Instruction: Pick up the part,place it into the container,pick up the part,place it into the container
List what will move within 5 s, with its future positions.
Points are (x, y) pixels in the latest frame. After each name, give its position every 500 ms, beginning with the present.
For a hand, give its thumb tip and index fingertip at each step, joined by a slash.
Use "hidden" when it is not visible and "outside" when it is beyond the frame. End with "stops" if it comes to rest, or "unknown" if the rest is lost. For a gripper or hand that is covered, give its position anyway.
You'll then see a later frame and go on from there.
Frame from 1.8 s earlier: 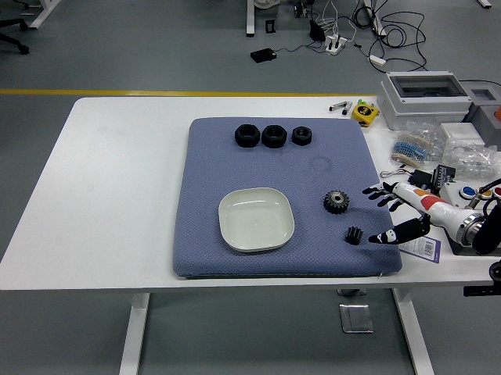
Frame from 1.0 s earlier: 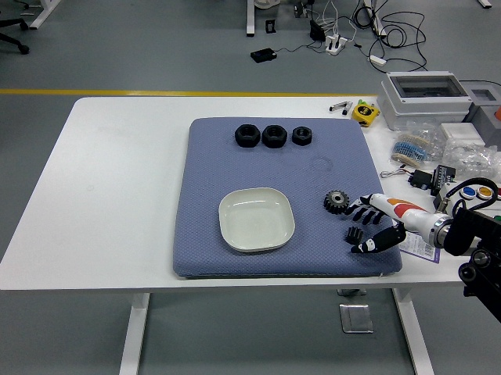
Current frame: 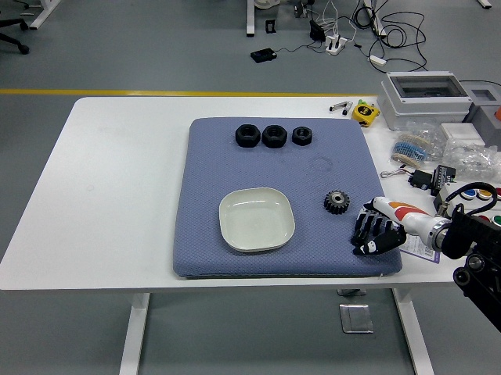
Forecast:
small black gear: (358, 238) (356, 238) (358, 238) (357, 236) (353, 232) (345, 221) (287, 209) (251, 233) (234, 247) (240, 246) (240, 246)
five-fingered robot hand: (354, 252)/(353, 236) (354, 247)/(352, 236) (354, 248)/(353, 236) (352, 245)/(356, 233) (347, 237)/(356, 227) (338, 227)/(348, 216) (279, 215)/(291, 204) (264, 226)/(266, 198) (256, 218)/(253, 176) (277, 201)/(277, 156) (315, 210)/(315, 171)

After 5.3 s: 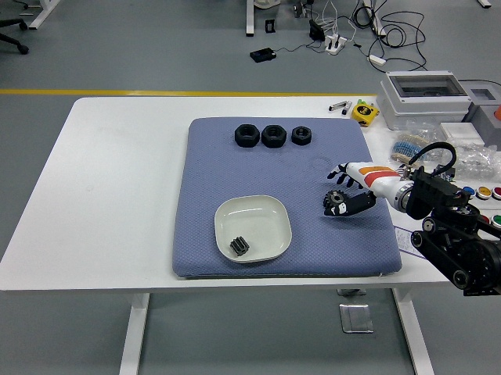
small black gear: (240, 246) (240, 246) (240, 246) (240, 246) (240, 246) (240, 246) (240, 246) (240, 246) (242, 245) (247, 240) (253, 233)
large dark gear: (337, 202) (337, 202) (338, 203) (338, 202) (325, 194) (294, 177) (252, 201) (259, 214) (266, 218) (275, 215) (285, 208)
white square dish: (254, 229) (254, 229) (254, 229) (254, 229) (254, 229) (254, 229) (254, 229) (254, 229) (256, 228) (262, 224) (269, 218)
five-fingered robot hand: (325, 213)/(328, 177) (330, 214)/(333, 188) (331, 216)/(340, 191) (332, 215)/(341, 191) (318, 206)/(328, 182) (287, 191)/(296, 165) (248, 216)/(251, 187) (256, 229)/(257, 203) (264, 232)/(265, 207) (272, 228)/(274, 204) (281, 221)/(285, 197)

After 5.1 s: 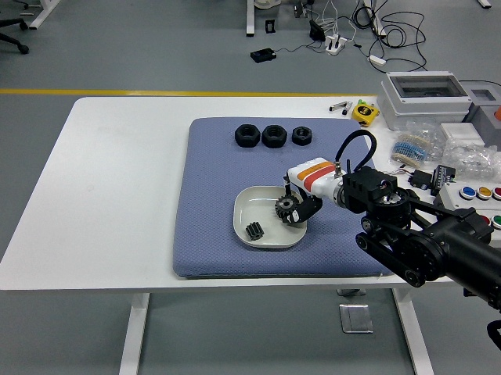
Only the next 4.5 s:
small black gear: (254, 231) (243, 236) (243, 236) (244, 235) (240, 238) stops
large dark gear: (287, 207) (273, 206) (265, 206) (266, 212) stops
white square dish: (270, 217) (258, 222) stops
five-fingered robot hand: (283, 220)/(287, 195) (268, 220)/(275, 195) (261, 220)/(266, 194) (257, 225)/(261, 196) (250, 207)/(252, 165) (255, 185)/(269, 139) (328, 160)/(312, 129) (409, 129)/(381, 121) (464, 126)/(438, 129) (465, 143)/(439, 147)

